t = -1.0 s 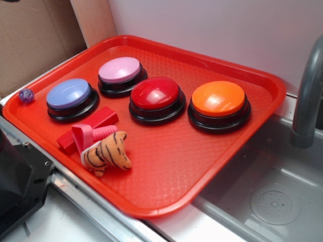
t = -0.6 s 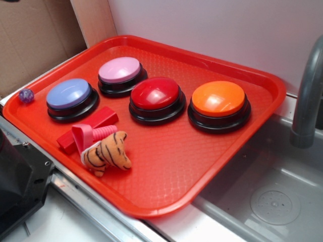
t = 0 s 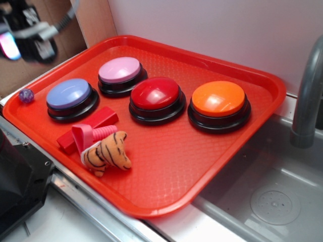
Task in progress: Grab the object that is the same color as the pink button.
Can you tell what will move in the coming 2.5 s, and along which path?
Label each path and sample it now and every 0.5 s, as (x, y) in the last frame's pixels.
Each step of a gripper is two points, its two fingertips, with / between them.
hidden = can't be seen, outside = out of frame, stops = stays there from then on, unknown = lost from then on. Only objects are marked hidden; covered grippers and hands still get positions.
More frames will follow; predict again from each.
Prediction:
pink toy screw: (91, 136) (91, 136) (92, 134) (94, 132) (94, 127) (88, 119)
red rectangular block: (88, 130) (88, 130) (88, 129) (91, 125) (96, 119) (96, 118)
robot's right gripper: (20, 62)/(47, 64) (42, 121)/(84, 116) (61, 138)/(103, 130) (75, 151)/(112, 138) (83, 152)/(102, 145) (78, 138)/(96, 136)

